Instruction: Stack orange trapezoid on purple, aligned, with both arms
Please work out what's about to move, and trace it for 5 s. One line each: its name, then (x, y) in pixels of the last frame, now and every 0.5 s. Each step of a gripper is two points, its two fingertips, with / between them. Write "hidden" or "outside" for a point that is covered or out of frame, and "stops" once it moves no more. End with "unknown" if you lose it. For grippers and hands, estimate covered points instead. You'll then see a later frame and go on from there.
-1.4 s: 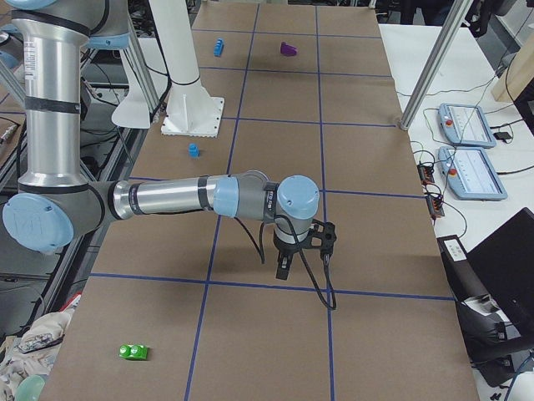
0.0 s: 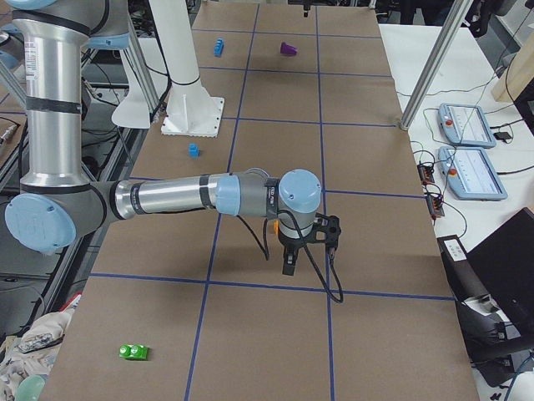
purple trapezoid block: (288, 49) (288, 49) (288, 49) (288, 49) (290, 52) (299, 62) (308, 73) (313, 87) (311, 107) (310, 116) (309, 118)
robot's left gripper: (304, 15)/(302, 21) (292, 34)/(291, 41) (284, 43)/(283, 51) (280, 48)/(279, 56) (280, 52)/(280, 55) (289, 50)/(288, 53) (302, 64)/(300, 67) (306, 93)/(304, 97) (304, 111)/(301, 115) (300, 118)/(298, 122) (299, 120)/(296, 124)
robot's right gripper: (293, 239)/(289, 269) (293, 238)/(290, 268) (293, 238)/(290, 268) (293, 238)/(290, 268) (294, 238)/(290, 267) (303, 229)/(301, 259) (305, 227)/(303, 256) (305, 224)/(304, 253) (305, 221)/(304, 250) stops

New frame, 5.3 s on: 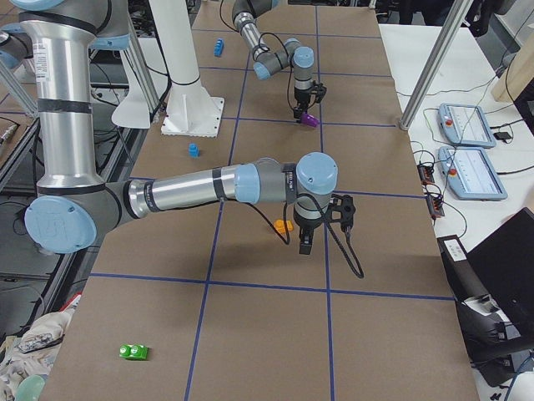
orange trapezoid block: (283, 226) (283, 226) (283, 226) (283, 226) (283, 225) (284, 222) (284, 220) (291, 198) (300, 160) (309, 121) (309, 111)
robot's left gripper: (302, 118)/(297, 125) (311, 108)/(305, 118) (322, 85)/(318, 95) (322, 66)/(316, 76) (323, 62)/(317, 72) (323, 62)/(318, 72) (323, 62)/(318, 72) (326, 56)/(321, 66) (331, 40)/(324, 49) (333, 28)/(325, 37) (332, 27)/(324, 36)
robot's right gripper: (306, 219)/(304, 248) (306, 215)/(304, 243) (295, 208)/(295, 233) (279, 208)/(283, 231) (276, 212)/(282, 233) (278, 218)/(282, 236) (276, 222)/(278, 230) (287, 199)/(288, 207) (306, 149)/(306, 156) (306, 116)/(303, 121) (306, 104)/(302, 108)

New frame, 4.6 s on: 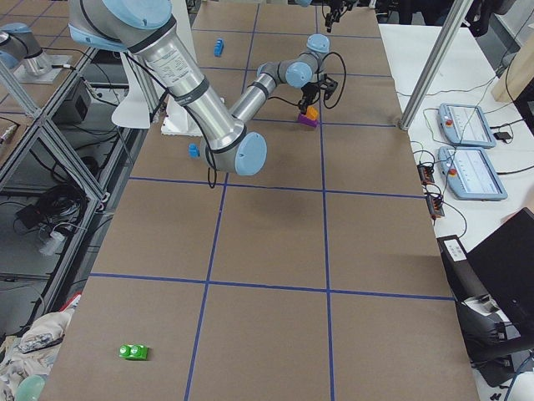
robot's left gripper: (333, 27)/(325, 36) (331, 27)/(324, 36) (330, 27)/(322, 36) (329, 28)/(322, 37) (329, 28)/(321, 37) (329, 28)/(322, 37) (329, 29)/(322, 38) (329, 29)/(321, 38) (329, 29)/(322, 38) (331, 23)/(323, 31) (326, 5)/(318, 12)
robot's right gripper: (307, 112)/(303, 116) (306, 104)/(302, 108) (305, 106)/(301, 110) (304, 106)/(301, 110) (304, 107)/(301, 111) (302, 110)/(300, 114) (303, 112)/(300, 116) (303, 112)/(301, 116) (307, 101)/(300, 112) (312, 84)/(306, 98) (319, 117)/(317, 133)

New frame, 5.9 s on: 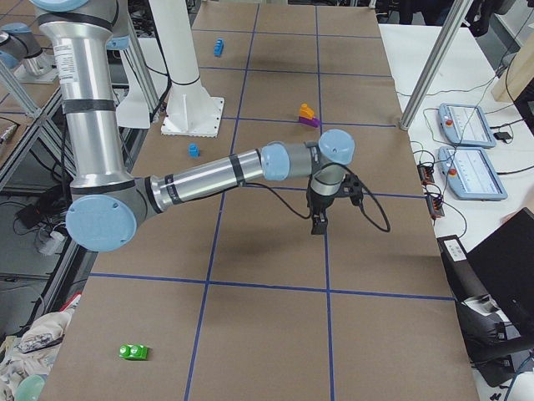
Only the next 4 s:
robot's right gripper: (310, 209)/(314, 234) (300, 251)/(302, 280) (297, 250)/(298, 280) (297, 250)/(298, 280) (296, 251)/(296, 281) stops

